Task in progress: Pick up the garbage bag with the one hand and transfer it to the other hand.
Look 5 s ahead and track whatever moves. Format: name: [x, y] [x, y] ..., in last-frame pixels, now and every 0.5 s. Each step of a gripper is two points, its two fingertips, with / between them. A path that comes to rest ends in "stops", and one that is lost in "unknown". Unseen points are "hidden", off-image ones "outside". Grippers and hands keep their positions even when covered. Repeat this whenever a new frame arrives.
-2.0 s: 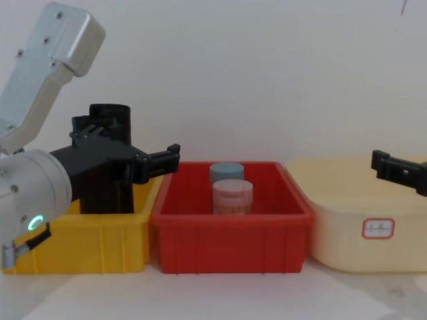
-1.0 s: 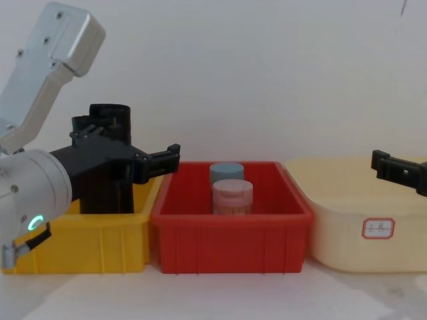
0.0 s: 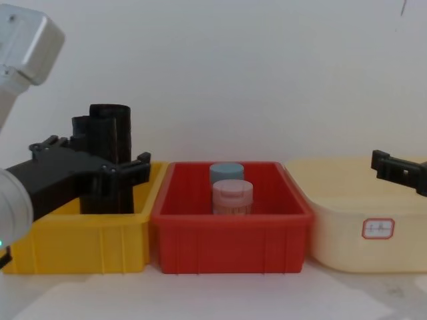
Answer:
black garbage bag roll: [97, 185] [97, 185] [97, 185] [97, 185] [97, 185] [96, 184] [99, 184] [111, 165] [148, 104] [206, 65] [268, 56]
robot's left gripper: [92, 138]/[153, 159] [54, 138]/[117, 154] [49, 148]/[109, 159] [63, 144]/[119, 154] [80, 134]/[133, 145] [83, 125]/[124, 133] [94, 126]/[120, 131] [111, 111]/[134, 117] [152, 48]/[174, 56] [209, 4]/[230, 11] outside

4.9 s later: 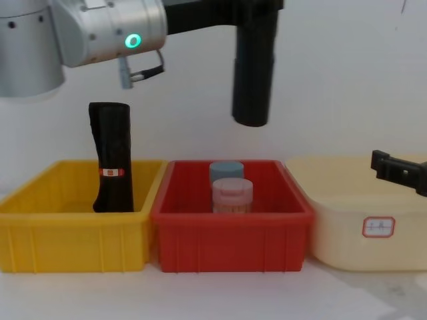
black garbage bag roll: [255, 57] [322, 50] [339, 50] [350, 51] [351, 51] stops
robot's right gripper: [374, 157]/outside [374, 157]/outside [374, 157]/outside [374, 157]/outside [382, 171]/outside [375, 199]/outside [380, 194]/outside [393, 178]/outside [389, 162]/outside [383, 149]/outside [374, 135]/outside

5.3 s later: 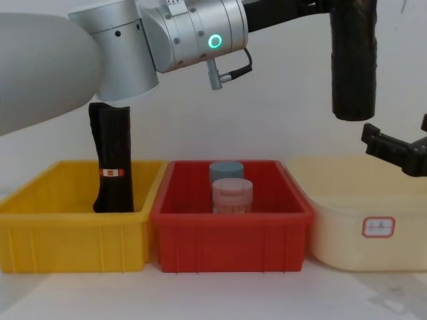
black garbage bag roll: [354, 52] [354, 52] [354, 52] [354, 52] [354, 52] [354, 52] [354, 52] [353, 52] [360, 51] [381, 51] [404, 71]
robot's right gripper: [365, 130]/[423, 118] [350, 125]/[406, 114] [337, 116]/[393, 105] [328, 108]/[384, 97] [326, 97]/[382, 88] [322, 86]/[378, 79] [326, 77]/[367, 73] [328, 77]/[357, 75] [332, 76]/[360, 75] [353, 70]/[381, 71] [377, 85]/[407, 84]

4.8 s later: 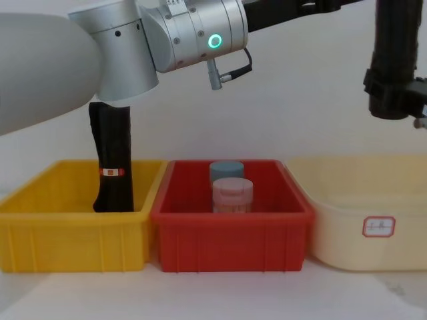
black garbage bag roll: [396, 51] [415, 102] [426, 152] [426, 181] stops
robot's right gripper: [368, 74]/[397, 74] [390, 107]/[420, 105] [412, 134]/outside [410, 136]/outside [399, 88]/outside [377, 56]/outside [357, 71]/[417, 67] [342, 88]/[400, 83] [319, 106]/[376, 98] [273, 130]/[329, 115] [227, 156]/[281, 137]

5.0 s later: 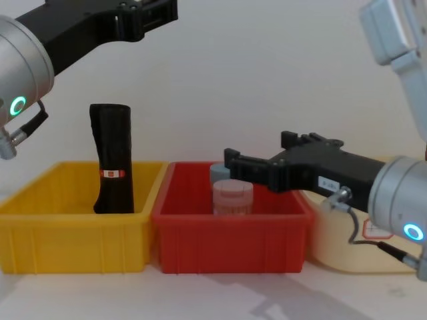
toothpick jar with pink lid: [232, 215] [232, 215] [232, 215] [232, 214] [226, 209] [222, 209] [218, 216] [218, 216] [218, 216] [215, 215] [230, 180]
robot's right gripper: [227, 156]/[281, 137] [215, 166]/[267, 149] [202, 180]/[252, 165] [200, 187]/[248, 174] [209, 184]/[256, 173] [207, 174]/[255, 164] [199, 176]/[247, 165] [190, 186]/[238, 173] [184, 197]/[233, 184] [194, 193]/[226, 185] [208, 158]/[241, 151]

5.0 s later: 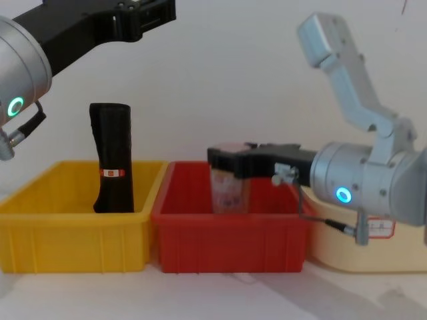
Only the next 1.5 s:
toothpick jar with pink lid: [230, 180] [287, 120] [364, 117] [385, 183]
robot's right gripper: [208, 158]/[241, 151] [267, 94]/[301, 90] [343, 90]/[379, 85] [351, 149]/[401, 139]

